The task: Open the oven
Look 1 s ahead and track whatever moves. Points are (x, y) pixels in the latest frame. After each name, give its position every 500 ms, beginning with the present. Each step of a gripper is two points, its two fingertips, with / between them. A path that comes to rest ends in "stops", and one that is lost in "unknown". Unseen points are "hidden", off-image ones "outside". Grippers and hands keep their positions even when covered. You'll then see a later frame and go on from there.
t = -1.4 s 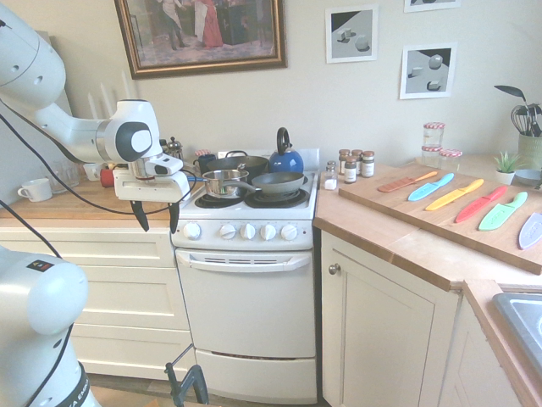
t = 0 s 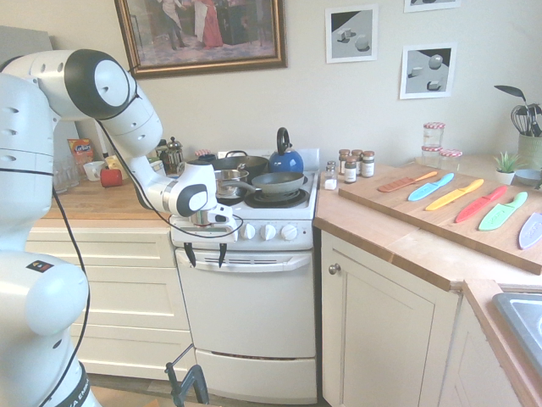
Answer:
robot gripper: (194, 266)/(220, 267) (210, 263)/(232, 264) (210, 270)/(232, 270)

